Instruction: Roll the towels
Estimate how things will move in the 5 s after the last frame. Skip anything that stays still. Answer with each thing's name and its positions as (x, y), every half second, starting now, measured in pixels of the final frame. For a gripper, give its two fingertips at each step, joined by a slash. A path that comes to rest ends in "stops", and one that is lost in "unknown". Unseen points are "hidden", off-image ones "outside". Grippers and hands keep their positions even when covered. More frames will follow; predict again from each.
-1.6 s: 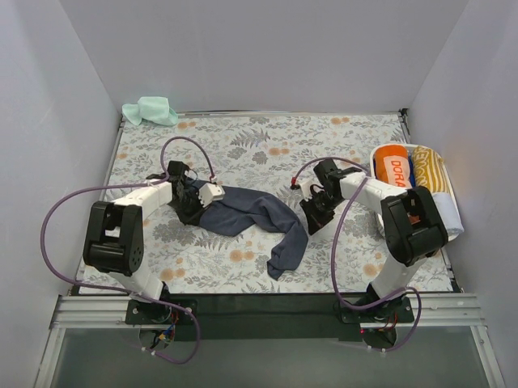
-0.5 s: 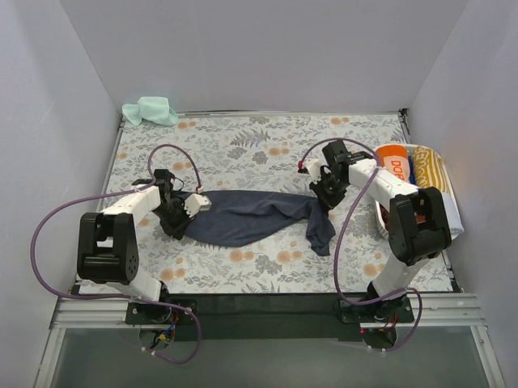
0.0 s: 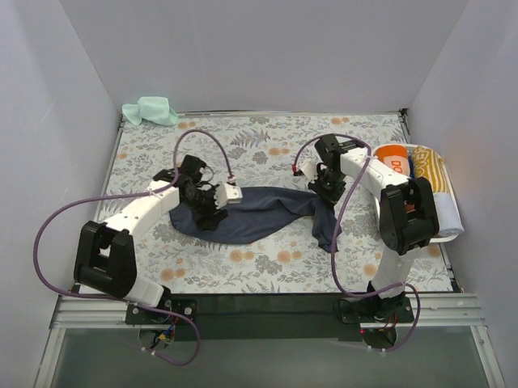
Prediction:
dark navy towel: (253, 215) (253, 224) (253, 233) (248, 240) (248, 240) (248, 240) (246, 236) (244, 178) (251, 167) (254, 195) (253, 198)
robot's left gripper: (213, 215)/(216, 229) (245, 235)/(245, 240) (214, 265)/(214, 267) (219, 223)/(218, 238) (183, 185)/(191, 195) (180, 185)/(188, 194) (188, 194)/(189, 195) (162, 136)/(163, 137) (140, 149)/(142, 151) (151, 220)/(153, 226) (161, 202)/(165, 207)
robot's right gripper: (330, 208)/(331, 207) (330, 204)/(331, 203) (332, 210)/(333, 209) (320, 216)/(323, 212) (338, 224)/(345, 220) (332, 225)/(338, 222) (332, 218)/(333, 217) (339, 155)/(340, 154) (348, 161)/(348, 160) (353, 227)/(361, 204) (342, 210)/(349, 201)

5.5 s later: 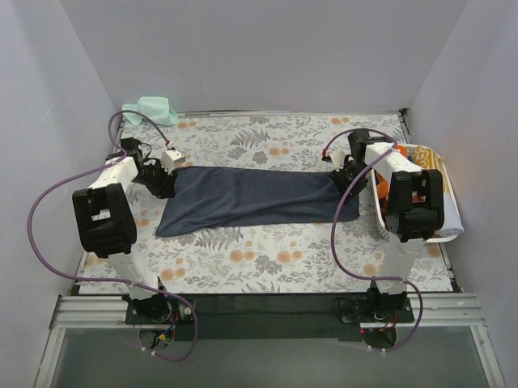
dark navy towel: (253, 198) (253, 198) (253, 198) (255, 210) (256, 213) (253, 213) (248, 214) (244, 215) (241, 216) stops
robot's left gripper: (172, 191)/(176, 195) (172, 195)/(176, 199) (171, 196)/(173, 197) (165, 196)/(168, 198) (163, 214)/(164, 216) (156, 241)/(157, 243) (139, 212)/(143, 216) (145, 190)/(150, 194) stops
robot's right gripper: (344, 203)/(349, 199) (343, 206)/(344, 206) (352, 207)/(353, 206) (362, 251)/(365, 236) (351, 226)/(354, 220) (346, 224)/(350, 220) (333, 205)/(337, 200) (331, 182)/(338, 179) (327, 190)/(328, 190) (318, 223)/(320, 217) (321, 201)/(325, 196)

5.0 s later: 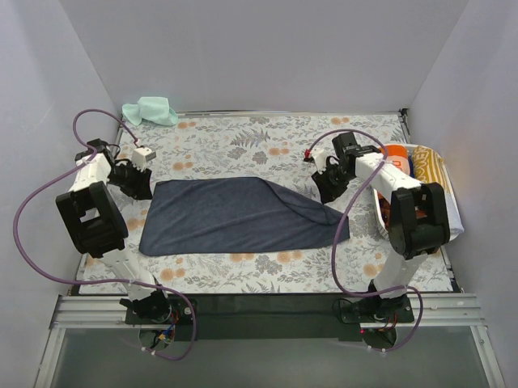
robot's left gripper: (147, 193)/(153, 197) (147, 193)/(153, 196) (147, 183)/(152, 186) (164, 180)/(169, 185) (157, 178)/(161, 181) (156, 173)/(160, 176) (152, 166)/(159, 171) (162, 203)/(168, 208) (164, 206)/(170, 211) stops
robot's right gripper: (322, 203)/(326, 199) (322, 213)/(324, 211) (335, 180)/(336, 179) (335, 178)/(336, 178) (338, 178)/(339, 177) (337, 174)/(339, 174) (335, 171)/(343, 167) (333, 210)/(338, 208) (333, 223)/(338, 220) (342, 237)/(343, 237) (343, 224)/(345, 222)

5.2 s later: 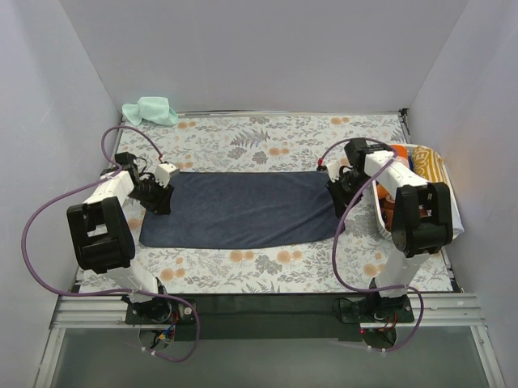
robot's left gripper: (164, 207)/(170, 212) (164, 207)/(171, 212) (165, 208)/(171, 213) (153, 215)/(159, 219) (143, 224)/(146, 226) (148, 242)/(150, 243) (145, 244)/(146, 244) (142, 243)/(146, 244) (126, 200)/(133, 203) (144, 173)/(150, 177) (150, 178)/(155, 184)
robot's right gripper: (337, 217)/(339, 215) (336, 233)/(338, 231) (348, 240)/(350, 238) (339, 240)/(342, 237) (343, 246)/(346, 244) (345, 246)/(347, 244) (352, 249)/(355, 246) (348, 253)/(355, 246) (329, 209)/(339, 199) (334, 173)/(341, 169) (332, 172)/(338, 169)

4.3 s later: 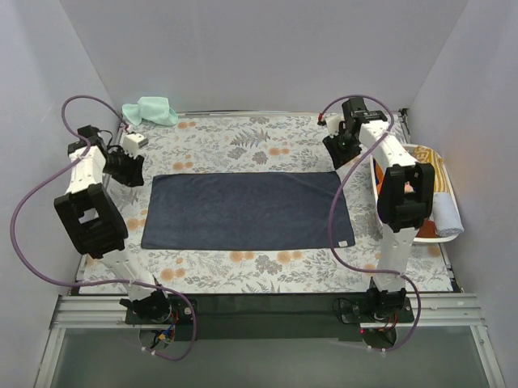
dark navy towel: (247, 211) (247, 211) (247, 211) (247, 211) (247, 211) (247, 211) (247, 209) (247, 201) (245, 197) (244, 205) (245, 209)
robot's left gripper: (137, 179)/(144, 183) (148, 180)/(154, 186) (159, 173)/(164, 181) (156, 171)/(160, 179) (155, 169)/(157, 173) (157, 173)/(160, 179) (158, 172)/(159, 173) (155, 160)/(156, 161) (149, 163)/(150, 164) (143, 183)/(144, 184) (147, 208)/(147, 210)
robot's right gripper: (335, 168)/(342, 164) (332, 172)/(339, 167) (335, 173)/(336, 172) (336, 173)/(337, 172) (336, 173)/(337, 172) (336, 173)/(337, 172) (337, 172)/(338, 172) (339, 159)/(340, 158) (339, 162)/(340, 162) (341, 182)/(342, 181) (346, 202)/(347, 201)

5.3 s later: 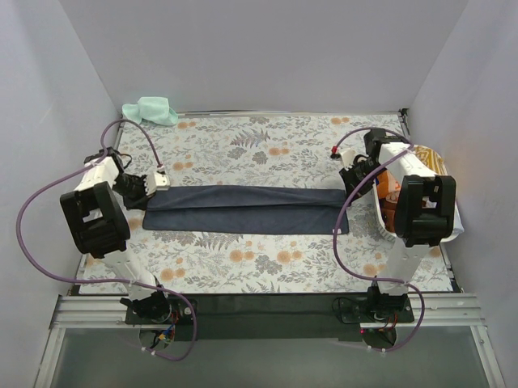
robot's left gripper: (146, 208)/(146, 209) (142, 210)/(142, 211) (143, 218)/(144, 220) (142, 209)/(143, 211) (139, 209)/(139, 211) (140, 219)/(141, 224) (144, 200)/(146, 208) (155, 208)/(158, 212) (153, 204)/(158, 208) (169, 197)/(172, 200) (216, 208)/(218, 211)
robot's right gripper: (348, 202)/(349, 201) (353, 210)/(354, 209) (351, 224)/(352, 223) (350, 205)/(351, 204) (354, 213)/(355, 212) (351, 229)/(355, 223) (347, 208)/(351, 205) (345, 206)/(348, 205) (339, 193)/(343, 192) (331, 195)/(333, 194) (333, 217)/(334, 216)

